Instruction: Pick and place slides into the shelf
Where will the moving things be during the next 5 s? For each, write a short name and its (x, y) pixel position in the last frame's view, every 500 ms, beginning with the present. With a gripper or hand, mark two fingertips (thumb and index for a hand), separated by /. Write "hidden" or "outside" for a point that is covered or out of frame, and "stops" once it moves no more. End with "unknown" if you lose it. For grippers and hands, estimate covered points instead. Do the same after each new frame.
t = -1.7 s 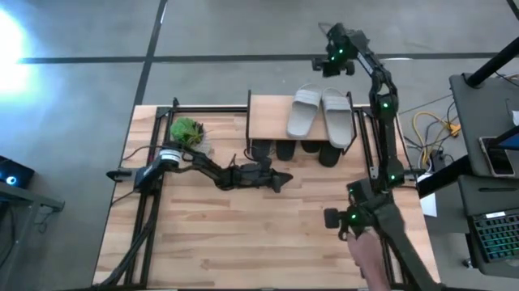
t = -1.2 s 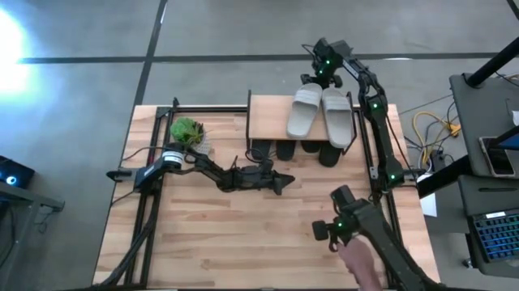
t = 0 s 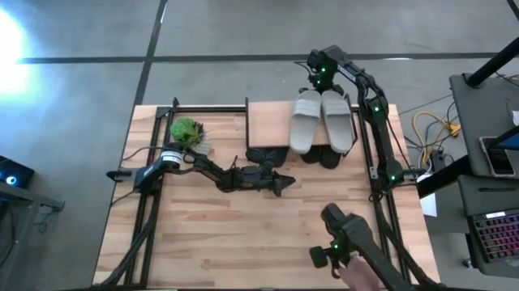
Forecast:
human hand: (357, 256)/(340, 268) (357, 242)/(339, 247) (363, 244)/(345, 238) (389, 272)/(368, 258) (398, 282)/(378, 269) (402, 287)/(385, 277) (404, 289)/(388, 280) outside outside outside outside
robot's left gripper: (294, 179)/(295, 180) (294, 177)/(295, 179) (264, 178)/(266, 180) (265, 180)/(267, 182) (274, 175)/(275, 178) (272, 161)/(274, 164) (278, 170)/(280, 173) (279, 173)/(281, 176) (278, 170)/(279, 174) (277, 164)/(278, 167) (288, 164)/(289, 167)
robot's right gripper: (315, 108)/(316, 108) (314, 92)/(315, 92) (313, 48)/(314, 48) (323, 32)/(325, 31) (337, 28)/(339, 27) (334, 34)/(336, 33) (335, 33)/(337, 32) (338, 102)/(340, 101) (345, 183)/(347, 183) (338, 206)/(340, 205) (336, 207)/(338, 206)

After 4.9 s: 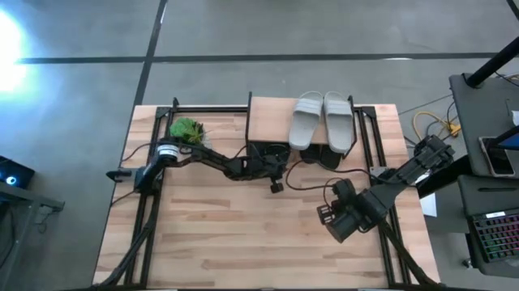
human hand: outside outside outside (348, 277)/(328, 278) (341, 257)/(323, 265) (340, 255)/(323, 263) (338, 259)/(321, 270) (336, 259)/(319, 272) (336, 261)/(320, 274) (334, 262)/(317, 275) (330, 262)/(314, 275)
robot's left gripper: (286, 165)/(287, 168) (287, 172)/(288, 175) (290, 180)/(292, 183) (301, 173)/(304, 176) (297, 164)/(300, 165) stops
robot's right gripper: (336, 206)/(338, 206) (330, 190)/(332, 190) (324, 99)/(326, 99) (295, 83)/(297, 83) (294, 100)/(295, 100) (298, 100)/(300, 100) (297, 110)/(299, 111) (301, 113)/(302, 113) (294, 117)/(296, 117) (302, 117)/(304, 117) (294, 115)/(296, 115)

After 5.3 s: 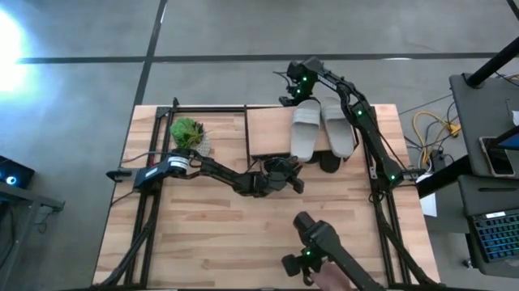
human hand: (328, 262)/(311, 275) (334, 262)/(318, 273) (337, 260)/(320, 268) outside outside outside outside outside outside outside outside
robot's left gripper: (299, 163)/(301, 164) (299, 163)/(301, 165) (302, 166)/(305, 169) (304, 178)/(306, 181) (292, 159)/(295, 162) (297, 160)/(300, 163) (301, 181)/(302, 185) (275, 187)/(277, 191) (253, 204)/(254, 207) (246, 205)/(248, 208) (244, 216)/(246, 218)
robot's right gripper: (292, 119)/(293, 119) (301, 117)/(302, 117) (299, 101)/(300, 101) (306, 65)/(308, 64) (351, 72)/(353, 71) (353, 77)/(356, 76) (344, 105)/(345, 104) (335, 182)/(337, 181) (319, 194)/(321, 193) (299, 168)/(300, 168) (290, 159)/(292, 159)

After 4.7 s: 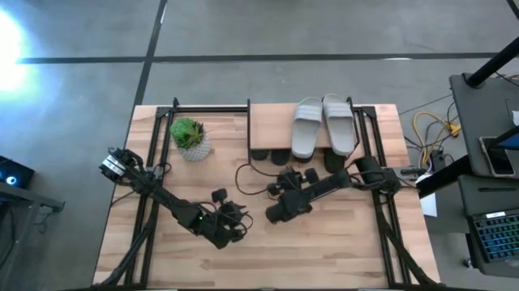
robot's left gripper: (247, 208)/(248, 211) (243, 219)/(245, 221) (245, 219)/(247, 221) (247, 219)/(249, 221) (248, 213)/(250, 215) (259, 229)/(260, 233) (231, 251)/(229, 256) (249, 198)/(246, 202) (211, 164)/(210, 168) (205, 168)/(203, 171) (203, 168)/(202, 171)
robot's right gripper: (290, 166)/(291, 165) (290, 156)/(292, 155) (294, 157)/(296, 157) (307, 162)/(309, 161) (296, 181)/(298, 181) (297, 216)/(299, 215) (341, 229)/(341, 227) (298, 211)/(296, 209) (329, 175)/(328, 174) (336, 181)/(335, 179) (331, 183)/(331, 181)

